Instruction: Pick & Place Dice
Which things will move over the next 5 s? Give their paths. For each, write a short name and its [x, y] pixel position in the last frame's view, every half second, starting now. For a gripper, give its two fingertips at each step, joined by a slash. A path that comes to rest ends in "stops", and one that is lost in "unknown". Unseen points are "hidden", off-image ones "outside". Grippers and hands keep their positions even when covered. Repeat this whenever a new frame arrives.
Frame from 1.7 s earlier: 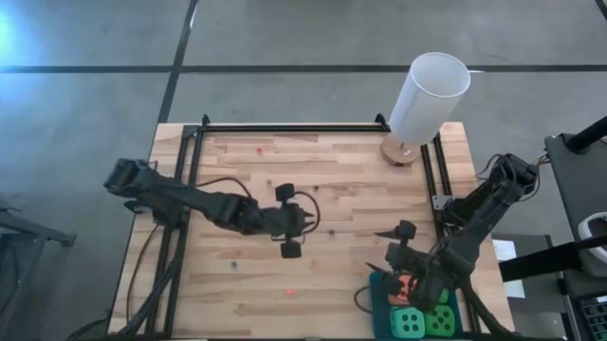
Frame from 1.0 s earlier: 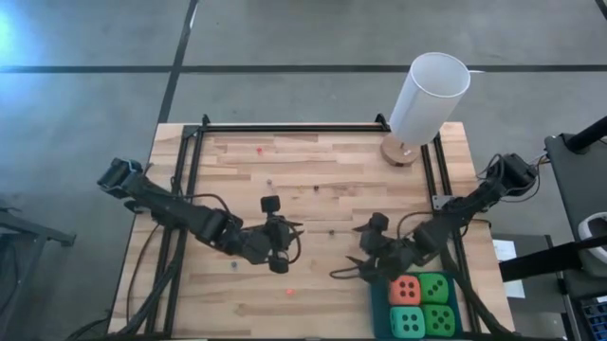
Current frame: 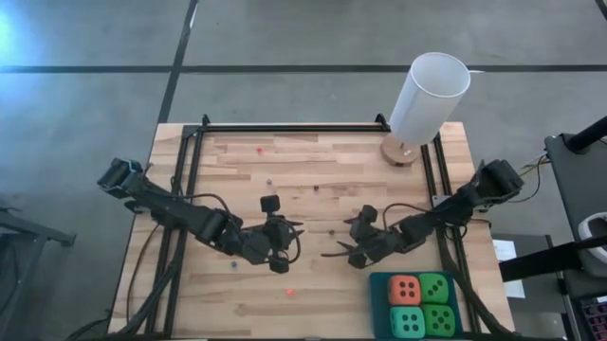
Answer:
small gray die: [331, 232] [331, 232] [331, 232] [331, 232] [331, 232] [344, 242] hidden hidden hidden hidden hidden
robot's right gripper: [338, 241]/[344, 222] [330, 240]/[336, 222] [329, 238]/[333, 225] [330, 236]/[332, 229] [331, 233]/[332, 230] [340, 240]/[341, 237] [376, 274]/[374, 271] [388, 292]/[386, 289] [385, 297]/[381, 291] [382, 294]/[375, 284] [381, 293]/[374, 282]

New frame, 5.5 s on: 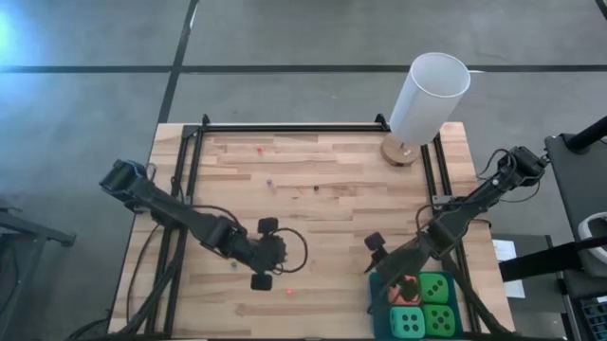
robot's left gripper: [286, 254]/[286, 260] [284, 281]/[283, 286] [286, 304]/[284, 309] [289, 297]/[286, 302] [300, 271]/[299, 276] [309, 238]/[307, 242] [304, 226]/[304, 230] [306, 226]/[305, 230] [307, 226]/[307, 231] [316, 226]/[315, 231] [317, 222]/[317, 227]
robot's right gripper: [372, 284]/[366, 275] [369, 283]/[363, 274] [366, 283]/[361, 275] [366, 283]/[361, 275] [366, 284]/[361, 275] [366, 283]/[361, 275] [364, 280]/[360, 272] [364, 279]/[360, 272] [364, 280]/[360, 272] [363, 280]/[359, 272] [355, 268]/[352, 261]

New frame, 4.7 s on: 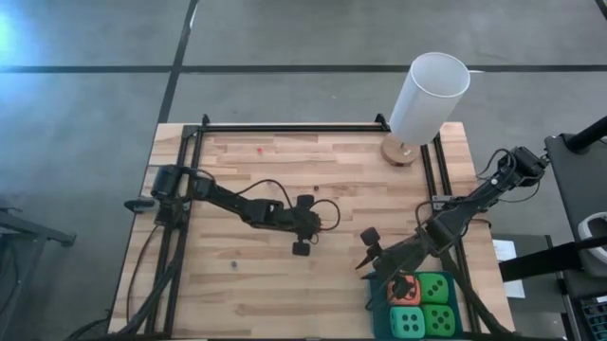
small red die: hidden hidden [315, 230] [315, 230] [315, 230] [315, 230] [324, 235] [338, 245] [366, 271] [375, 279] [378, 280]
robot's left gripper: [322, 226]/[321, 231] [309, 218]/[309, 223] [296, 210]/[296, 216] stops
robot's right gripper: [361, 277]/[357, 269] [351, 261]/[348, 254] [331, 252]/[329, 242] [320, 235]/[320, 224] [315, 234]/[315, 225] [315, 233]/[315, 226] [316, 232]/[316, 230] [338, 248]/[338, 245] [374, 277]/[373, 275] [378, 283]/[375, 280] [378, 283]/[375, 279]

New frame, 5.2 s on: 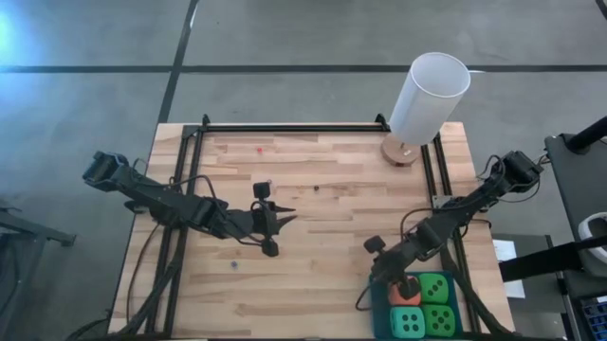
robot's right gripper: [377, 282]/[374, 278] [378, 284]/[373, 277] [373, 285]/[368, 278] [350, 250]/[348, 242] [336, 213]/[336, 207] [322, 203]/[324, 194] [313, 190]/[317, 181] [314, 187]/[318, 179] [312, 190]/[316, 183] stops

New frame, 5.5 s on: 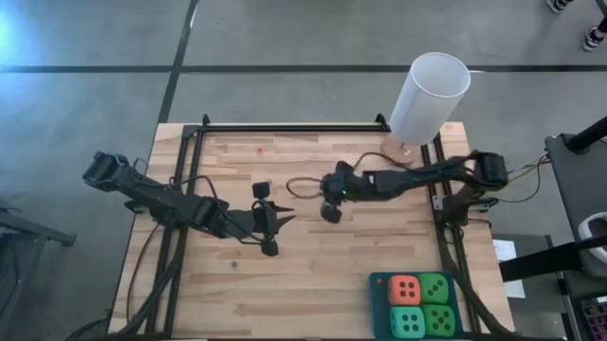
small black die: [321, 193] hidden hidden hidden hidden hidden [379, 286] stops
robot's right gripper: [320, 193]/[320, 190] [348, 238]/[347, 235] [374, 274]/[373, 271] [381, 286]/[379, 283] [381, 288]/[377, 281] [372, 278]/[368, 270] [345, 242]/[344, 234] [320, 224]/[319, 212] [302, 205]/[303, 195] [299, 193]/[301, 185] [300, 193]/[301, 185]

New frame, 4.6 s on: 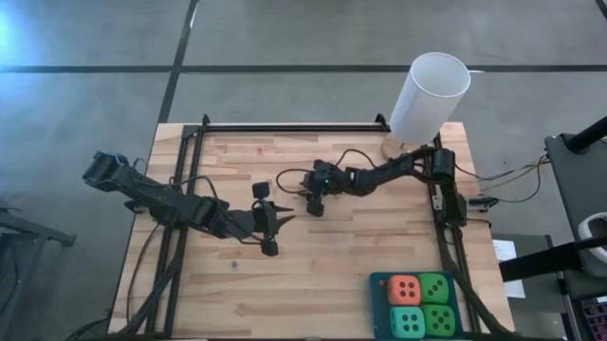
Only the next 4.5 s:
small translucent pink die: [300, 189] [300, 189] [302, 193] [304, 199] [330, 222] [363, 250] [381, 271] [382, 275] hidden hidden
robot's right gripper: [299, 193]/[301, 185] [300, 193]/[301, 185] [301, 191]/[301, 189] [303, 197]/[303, 195] [330, 225]/[329, 222] [365, 252]/[364, 250] [383, 274]/[381, 271] [386, 278]/[384, 276] [384, 281]/[382, 279] [383, 286]/[381, 284]

